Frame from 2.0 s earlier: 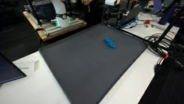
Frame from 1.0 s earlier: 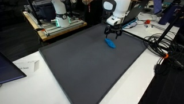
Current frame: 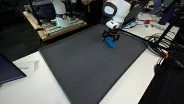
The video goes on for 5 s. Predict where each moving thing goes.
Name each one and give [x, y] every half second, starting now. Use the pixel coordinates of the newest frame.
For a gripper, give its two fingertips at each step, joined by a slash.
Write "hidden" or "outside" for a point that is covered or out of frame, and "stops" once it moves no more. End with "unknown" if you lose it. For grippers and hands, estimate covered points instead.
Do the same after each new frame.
blue modelling clay: [110, 43] [110, 43] [111, 41] [111, 39] [109, 31] [103, 21] [102, 17] [102, 15] [102, 3] hidden hidden
gripper: [104, 41]/[112, 43] [106, 42]/[112, 43] [109, 42]/[110, 42] [110, 40]/[111, 40] [108, 29]/[109, 28] [102, 17]/[103, 17] [102, 18]/[102, 18] [101, 11]/[102, 11] outside outside outside

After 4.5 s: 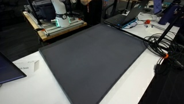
small blue clay scrap: hidden hidden hidden hidden hidden [107, 6] [106, 15] [105, 26] [105, 33] [107, 36] [110, 38]
gripper: outside outside outside outside outside [96, 5]/[106, 5] [97, 20]/[107, 19] [94, 31]/[104, 30] [95, 37]/[103, 35] [97, 40]/[105, 38] [101, 42]/[108, 41]

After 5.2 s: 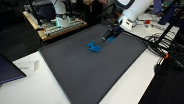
small blue clay scrap: [111, 39] [112, 38] [113, 37] [112, 36] [111, 35] [108, 37] [106, 40] [103, 40] [101, 38] [99, 37] [97, 35]
gripper: [103, 41]/[110, 41] [106, 40]/[112, 40] [106, 38]/[112, 40] [102, 34]/[109, 36] [102, 34]/[109, 36] [102, 38]/[108, 40] [98, 40]/[105, 42] [96, 39]/[103, 41] [94, 39]/[100, 40] [92, 39]/[99, 38] [91, 39]/[98, 37]

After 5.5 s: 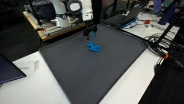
small blue clay scrap: [95, 34] [92, 34] [91, 34] [90, 34] [91, 33] [89, 34] [86, 33] [88, 33] [91, 35] [93, 37] [97, 39]
gripper: [89, 40]/[95, 36] [87, 40]/[93, 36] [85, 41]/[91, 36] [85, 41]/[91, 35] [85, 40]/[92, 35] [82, 41]/[90, 36] [78, 40]/[86, 35] [79, 39]/[89, 34] [79, 43]/[90, 39] [84, 43]/[94, 39] [89, 44]/[98, 40]

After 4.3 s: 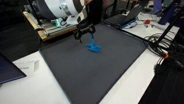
blue modelling clay: [94, 47] [94, 47] [94, 47] [94, 47] [94, 47] [94, 47] [93, 45] [92, 39] [92, 31] [91, 26] [91, 22]
small blue clay scrap: [92, 36] [95, 38] [99, 40] [102, 42] [100, 44] [98, 46] [95, 44] [94, 38] [93, 30] [93, 24] [93, 18]
gripper: [82, 42]/[92, 38] [86, 44]/[96, 39] [92, 44]/[100, 40] [94, 48]/[101, 44] [93, 51]/[99, 47] [93, 51]/[96, 49] [92, 50]/[92, 50] [90, 43]/[90, 43] [90, 35]/[90, 35] [89, 29]/[89, 29] [91, 25]/[91, 25]

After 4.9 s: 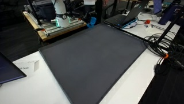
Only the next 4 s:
blue modelling clay: [91, 23] [91, 20] [91, 19] [91, 33] [91, 37] stops
small blue clay scrap: [93, 20] [94, 15] [93, 15] [94, 13] [96, 12] [98, 12] [94, 21] [93, 24] [90, 26]
gripper: [90, 26]/[90, 26] [91, 22]/[91, 22] [89, 21]/[91, 20] [88, 20]/[94, 18] [88, 19]/[95, 16] [90, 20]/[98, 16] [86, 27]/[94, 25] [84, 29]/[92, 27] [81, 30]/[90, 28]

